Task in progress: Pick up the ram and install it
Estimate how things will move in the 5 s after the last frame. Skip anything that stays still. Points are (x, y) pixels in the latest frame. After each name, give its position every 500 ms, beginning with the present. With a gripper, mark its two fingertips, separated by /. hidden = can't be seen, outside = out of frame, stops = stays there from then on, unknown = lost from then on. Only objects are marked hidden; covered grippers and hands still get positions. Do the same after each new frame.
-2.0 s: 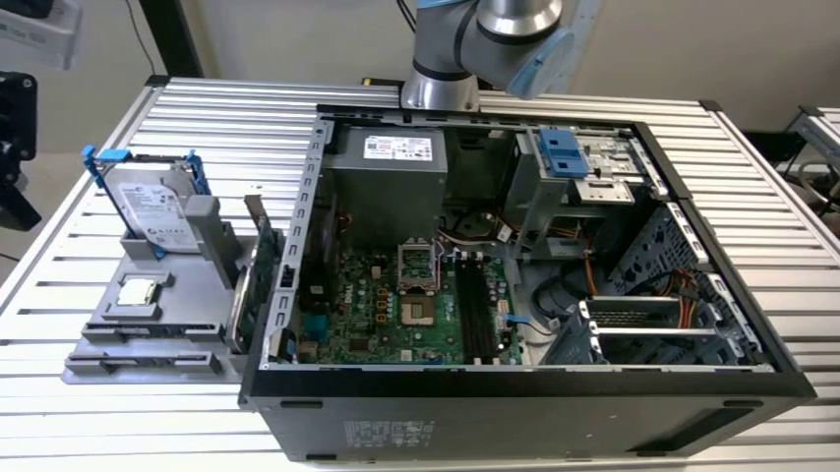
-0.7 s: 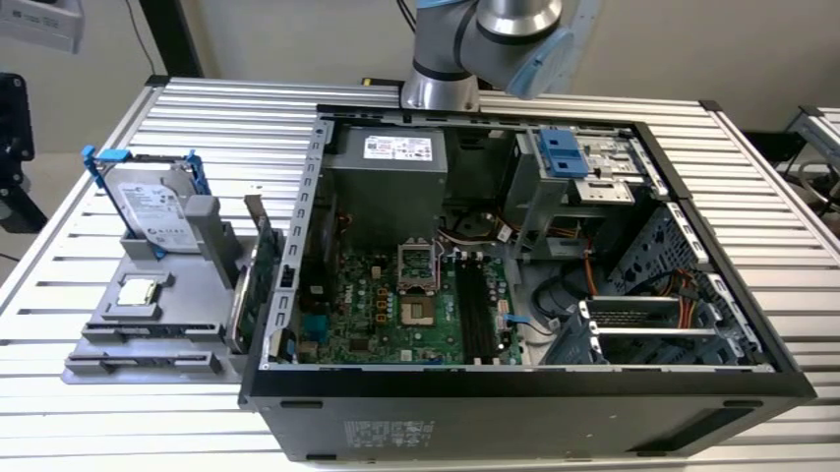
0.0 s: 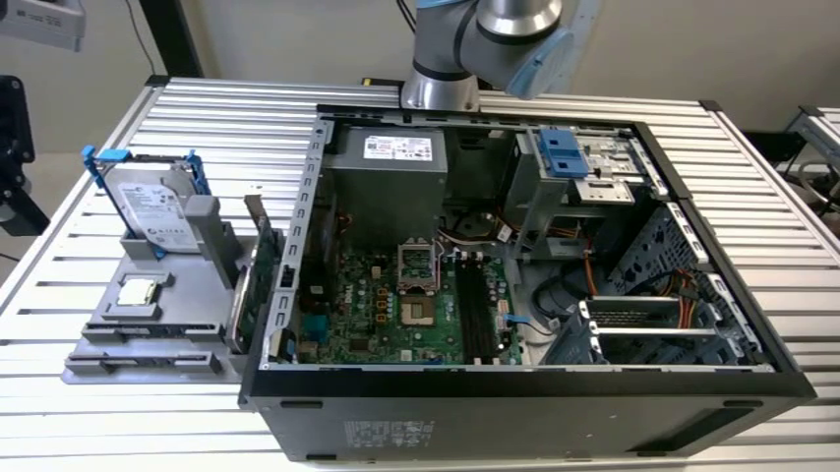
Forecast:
gripper: (31, 231)/(31, 231) (31, 231)/(31, 231) (47, 179)/outside (47, 179)/outside (48, 180)/outside (51, 180)/outside (57, 187)/(1, 272) (62, 184)/(10, 270) (62, 184)/(11, 271) (62, 189)/(12, 275) (67, 197)/(19, 282)

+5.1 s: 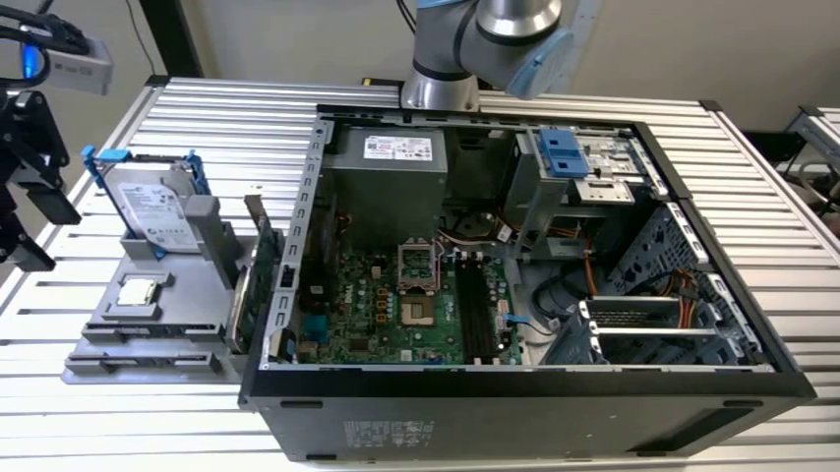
gripper: (68, 198)/(20, 283) (72, 204)/(25, 288) (76, 209)/(31, 293) (80, 215)/(35, 298) (84, 220)/(40, 303) (87, 225)/(44, 308) (94, 230)/(52, 312) (94, 234)/(52, 315) (99, 239)/(58, 319) (102, 243)/(62, 323) (104, 252)/(65, 332)

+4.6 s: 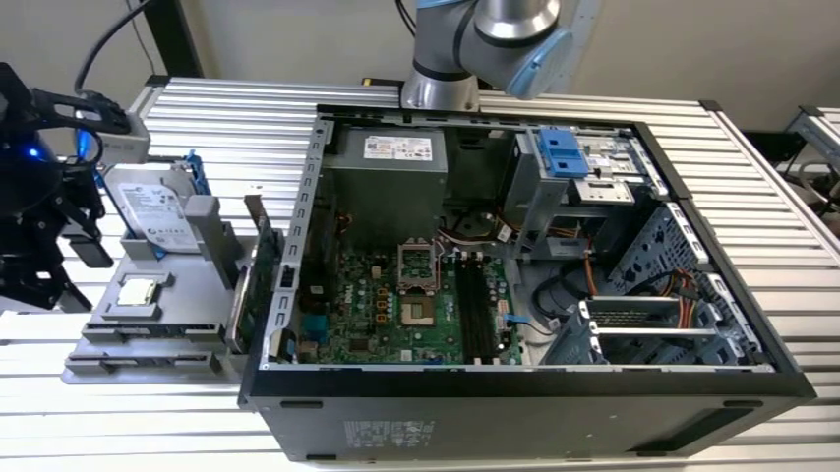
gripper: (103, 244)/(63, 324) (105, 254)/(66, 335) (105, 267)/(66, 349) (108, 274)/(70, 357) (112, 280)/(75, 361) (117, 285)/(80, 366) (120, 292)/(84, 372) (124, 300)/(88, 381) (127, 306)/(92, 387) (131, 311)/(97, 392) (135, 316)/(102, 396)

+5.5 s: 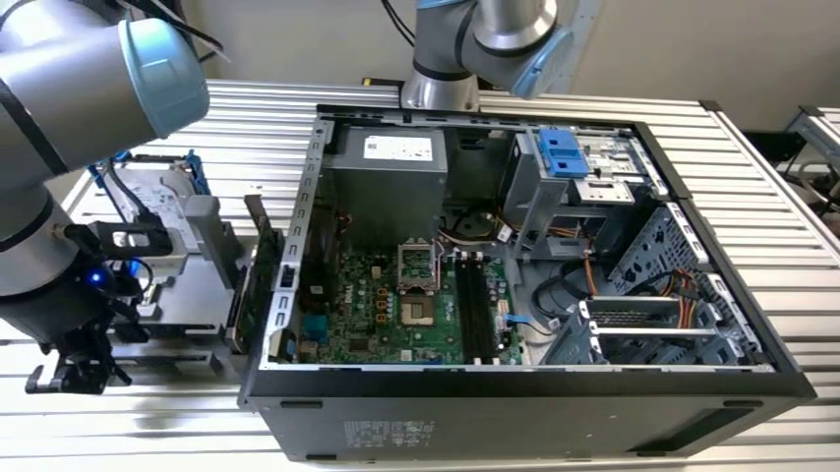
gripper: (140, 322)/(108, 401) (141, 323)/(110, 402) (141, 323)/(110, 402) (141, 323)/(110, 402) (142, 320)/(112, 398) (140, 319)/(109, 397) (139, 321)/(108, 398) (138, 322)/(107, 399) (138, 322)/(107, 399) (129, 363)/(129, 363) (129, 364)/(129, 364)

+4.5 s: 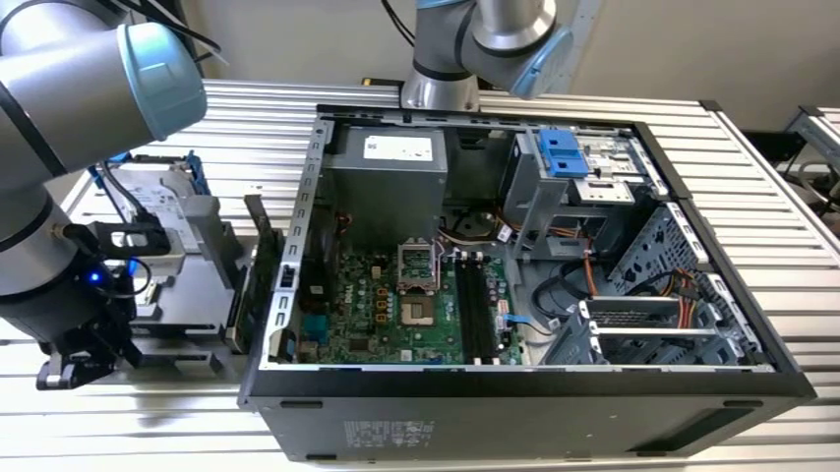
RAM stick: (142, 362) (141, 362) (141, 361) (141, 361) (140, 360) (137, 357) (134, 354) (132, 352) (129, 351) (127, 348) (124, 346)
gripper: (129, 363)/(129, 363) (129, 364)/(129, 364) (129, 363)/(129, 363) (129, 363)/(129, 363) (127, 362)/(127, 362) (125, 360)/(125, 360) (122, 357)/(122, 357) (120, 355)/(120, 355) (119, 354)/(119, 354) (117, 352)/(117, 352) (114, 350)/(114, 350)

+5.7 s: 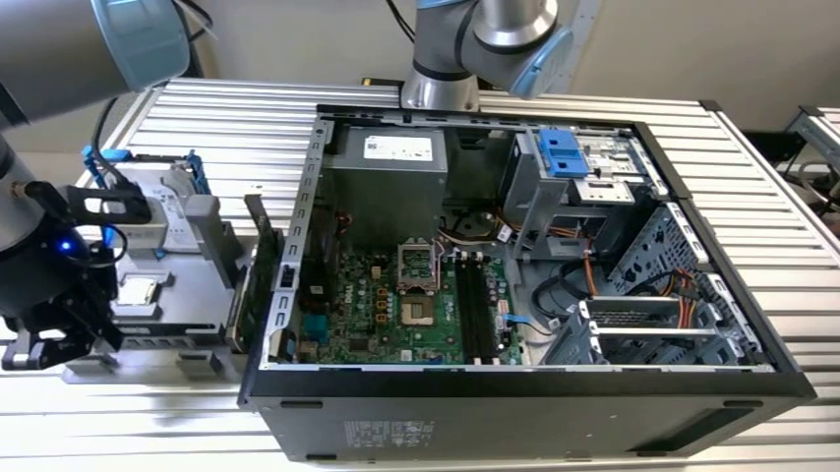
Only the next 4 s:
RAM stick: (119, 342) (118, 341) (118, 341) (117, 340) (116, 339) (113, 337) (110, 334) (107, 331) (105, 329)
gripper: (110, 346)/(110, 346) (109, 345)/(109, 345) (109, 345)/(109, 345) (109, 344)/(109, 344) (108, 343)/(108, 343) (106, 341)/(106, 341) (103, 338)/(103, 338) (99, 335)/(99, 335) (95, 331)/(95, 331)

